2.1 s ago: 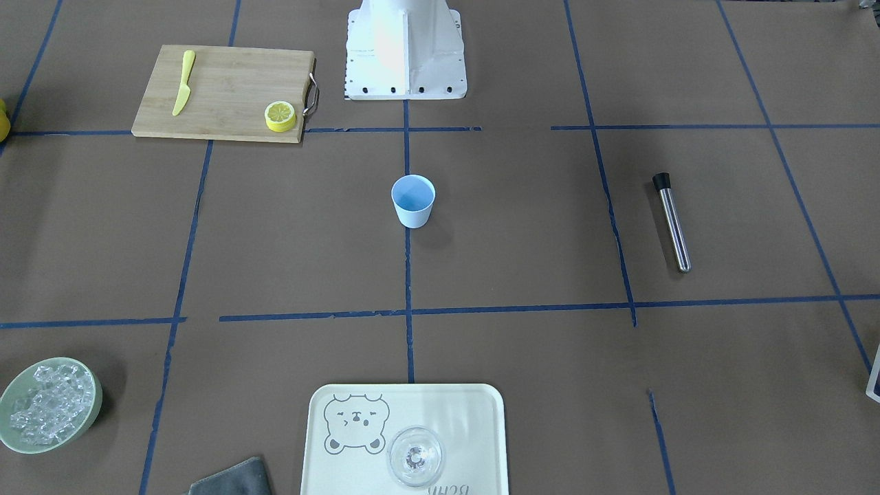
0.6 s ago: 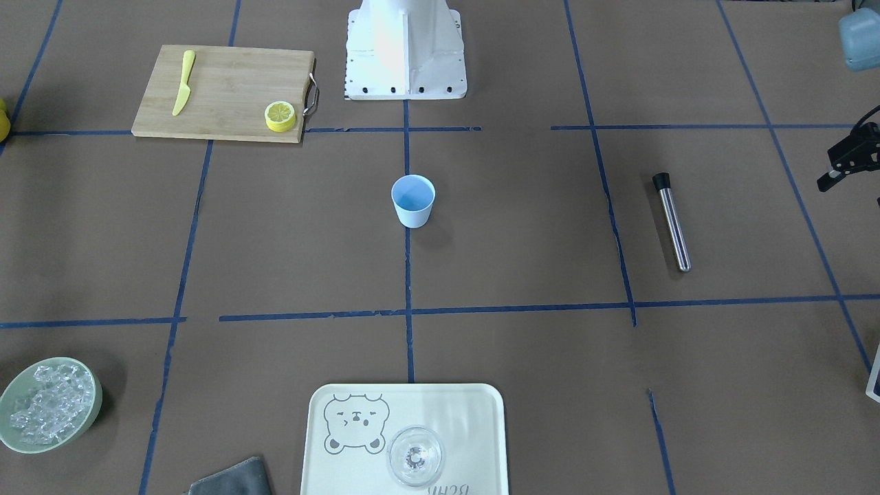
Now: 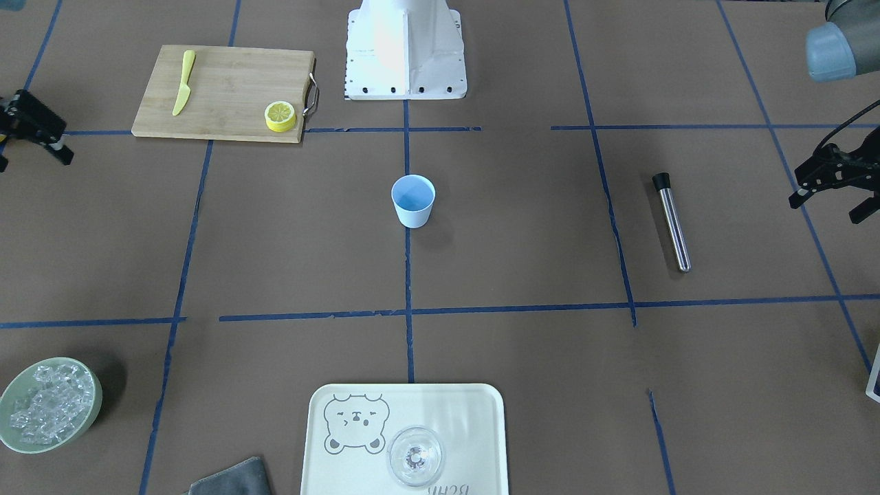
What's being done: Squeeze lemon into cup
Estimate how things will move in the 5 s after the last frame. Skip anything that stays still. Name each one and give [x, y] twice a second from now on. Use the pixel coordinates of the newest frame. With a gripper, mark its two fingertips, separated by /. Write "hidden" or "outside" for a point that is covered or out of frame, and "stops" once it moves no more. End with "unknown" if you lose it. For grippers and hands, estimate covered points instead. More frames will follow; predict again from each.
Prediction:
robot's left gripper: [851, 219]/[794, 205] [841, 223]/[784, 209] [839, 225]/[783, 209] [831, 228]/[775, 212] [816, 238]/[762, 224] [794, 245]/[742, 232] stops
robot's right gripper: [64, 162]/[2, 169] [187, 125]/[132, 127] [269, 98]/[221, 96] [293, 101]/[248, 101] [298, 111]/[255, 110] [299, 114]/[257, 113] [303, 116]/[261, 114] [301, 117]/[260, 116] [296, 120]/[265, 118] stops

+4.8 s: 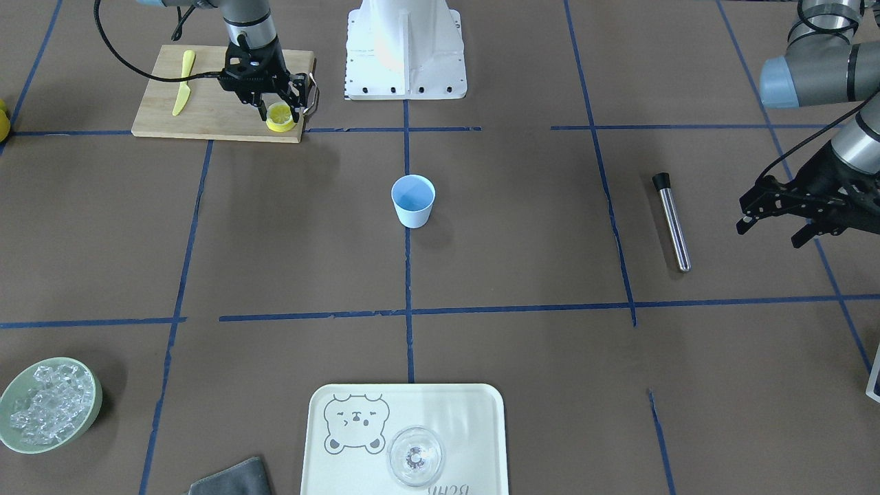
lemon slice: [279, 113] [275, 118] [277, 118] [280, 117] [299, 124] [347, 145] [390, 165] [397, 175] [404, 185] [410, 195] [413, 201]
robot's right gripper: [294, 120]/[266, 119] [288, 122]/[264, 121] [287, 119]/[262, 118] [289, 117]/[264, 116] [308, 122]/[282, 121] [361, 143]/[334, 142] [405, 169]/[376, 167] [421, 191]/[391, 189] [422, 194]/[393, 192] [426, 193]/[393, 190] [435, 185]/[387, 182]

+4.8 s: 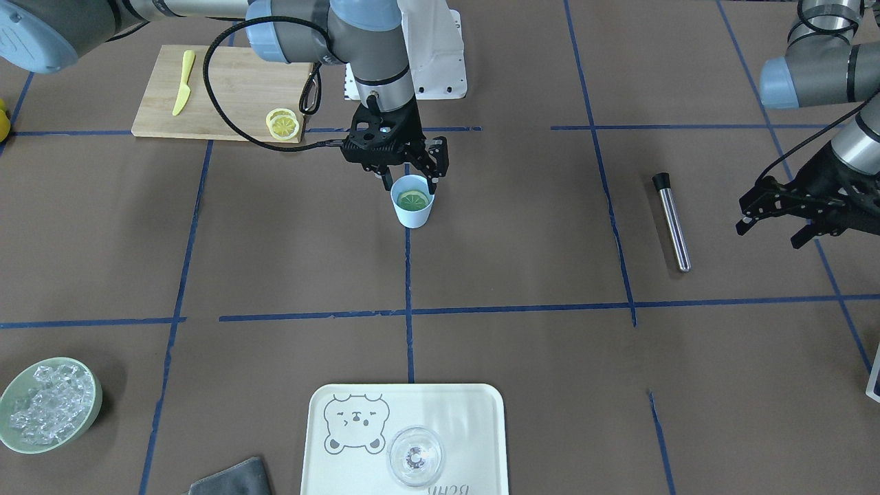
robot's left gripper: [791, 245]/[739, 232] [786, 248]/[734, 236] [721, 256]/[673, 250] [711, 256]/[663, 253] [711, 248]/[664, 243] [710, 247]/[664, 242] [708, 247]/[662, 246] [706, 247]/[663, 246] [696, 249]/[668, 248] [687, 249]/[673, 249] [693, 240]/[678, 239]
robot's right gripper: [430, 191]/[391, 188] [424, 180]/[375, 176] [355, 176]/[300, 173] [290, 196]/[230, 196] [213, 215]/[147, 219] [171, 220]/[101, 226] [169, 220]/[98, 225] [169, 219]/[98, 225] [168, 218]/[98, 224] [168, 218]/[97, 224] [151, 217]/[80, 223]

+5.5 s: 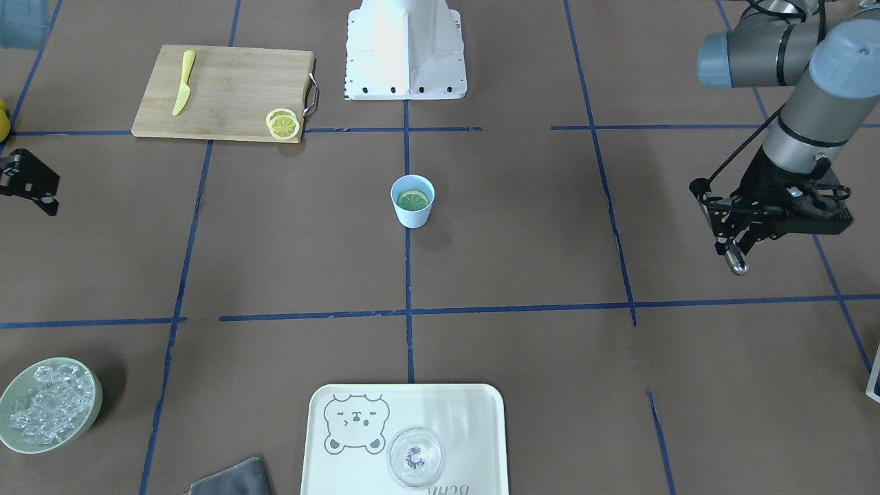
steel muddler with black tip: [719, 226] [744, 234] [763, 226] [748, 218] [698, 213] [647, 209] [595, 197] [541, 175] [486, 153] [443, 136] [425, 131]
robot's left gripper: [736, 252]/[718, 251] [770, 257]/[748, 256] [789, 242]/[763, 240] [803, 226]/[775, 223] [766, 241]/[737, 237] [680, 229]/[653, 222] [609, 206]/[586, 196] [544, 181]/[523, 169] [492, 146]/[472, 135] [454, 124]/[435, 116] [433, 116]/[415, 109]
robot's right gripper: [53, 211]/outside outside outside outside outside outside outside outside outside stops

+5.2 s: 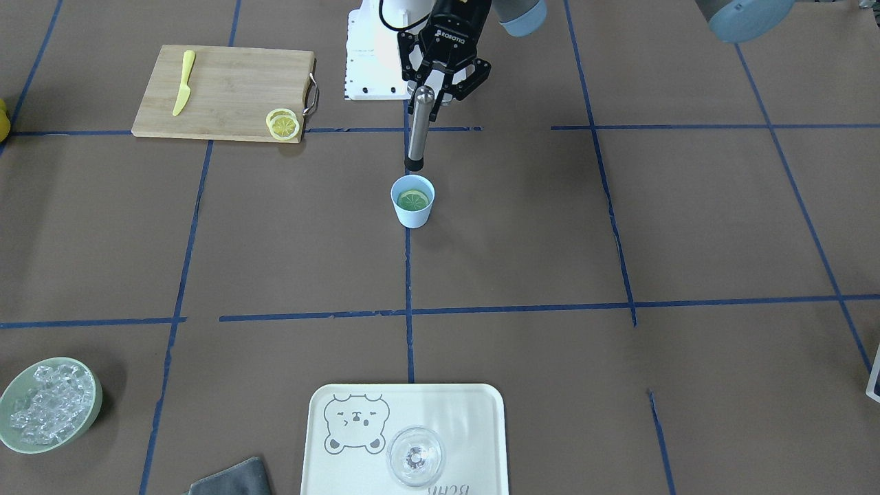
steel muddler with black tip: [418, 129] [417, 137] [417, 145] [417, 153] [416, 161] [416, 168] [416, 175] [413, 176] [407, 161] [404, 148] [409, 137]
robot's left gripper: [428, 117]/[410, 111] [425, 126]/[408, 120] [422, 133]/[404, 127] [423, 141]/[406, 135] [427, 150]/[409, 144] [426, 159]/[409, 154] [422, 168]/[405, 163] [421, 173]/[405, 168] [416, 163]/[399, 158] [410, 128]/[391, 121] [414, 118]/[394, 110]

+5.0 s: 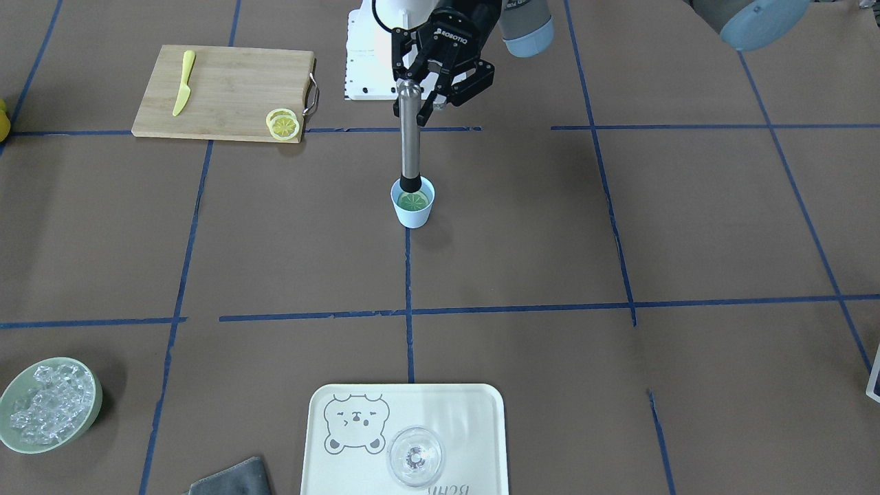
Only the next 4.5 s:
steel muddler with black tip: [410, 136] [457, 155] [511, 168] [577, 169] [637, 159] [671, 159] [684, 172] [682, 183] [683, 192] [685, 199]
robot's left gripper: [415, 119]/[395, 111] [443, 132]/[423, 121] [524, 162]/[506, 151] [596, 168]/[577, 160] [639, 167]/[622, 157] [692, 178]/[676, 169] [697, 197]/[682, 192] [681, 213]/[666, 210] [686, 219]/[671, 216] [695, 228]/[680, 227]

